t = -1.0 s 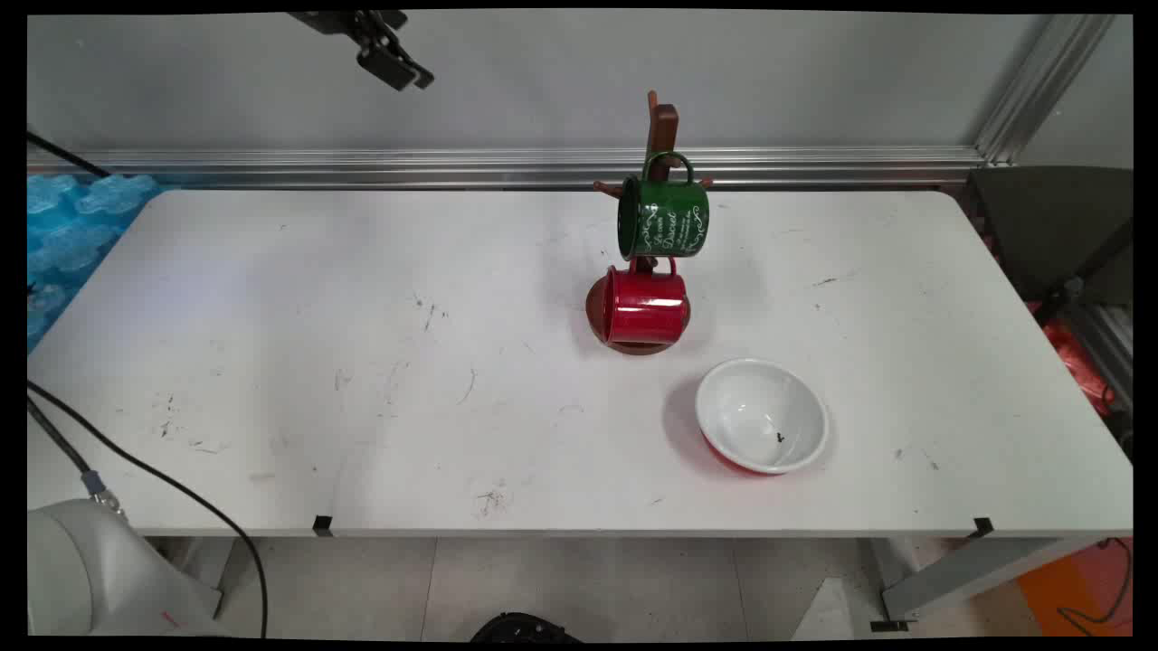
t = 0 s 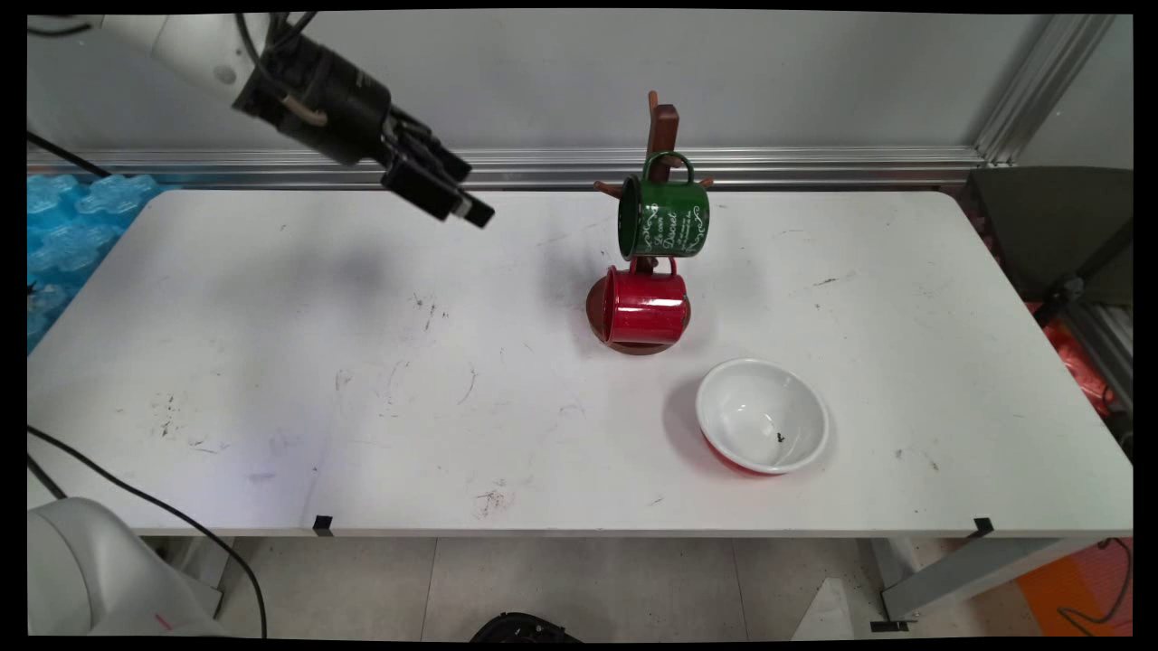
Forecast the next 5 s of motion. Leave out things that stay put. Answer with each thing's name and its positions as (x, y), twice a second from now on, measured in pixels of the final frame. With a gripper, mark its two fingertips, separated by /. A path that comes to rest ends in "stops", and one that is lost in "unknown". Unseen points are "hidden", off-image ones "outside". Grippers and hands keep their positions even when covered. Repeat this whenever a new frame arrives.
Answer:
robot gripper: (489, 219)/(465, 174) (530, 259)/(508, 214) (575, 266)/(552, 221) (613, 259)/(587, 214) (646, 250)/(617, 208) (667, 233)/(639, 199) (677, 235)/(648, 203) (671, 234)/(650, 209) (666, 234)/(651, 215) (661, 233)/(654, 221) (669, 235)/(660, 222)

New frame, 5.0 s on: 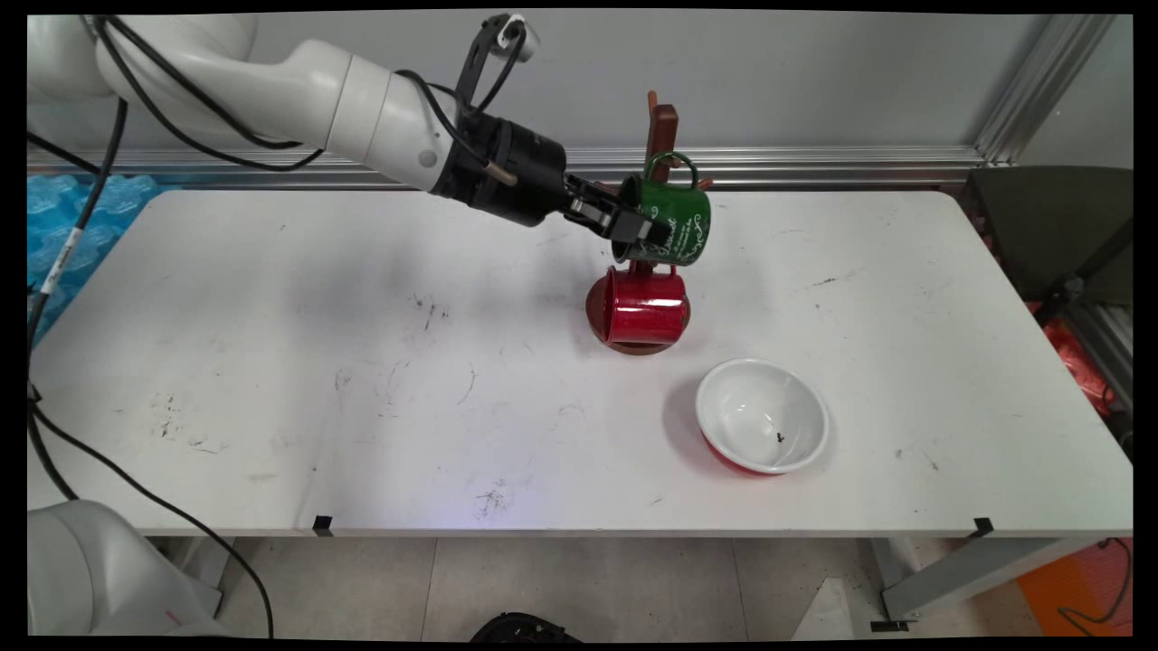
green mug: (662, 217) (665, 220) (620, 229) (563, 239) (505, 250) (467, 245) (431, 239) (420, 238) (427, 248) (438, 259) (443, 264)
robot gripper: (669, 235)/(660, 222) (671, 238)/(662, 225) (619, 249)/(614, 235) (555, 262)/(555, 246) (490, 275)/(495, 257) (449, 269)/(456, 253) (412, 261)/(420, 248) (402, 259)/(411, 247) (409, 268)/(418, 257) (420, 279)/(429, 268) (425, 284)/(434, 273)

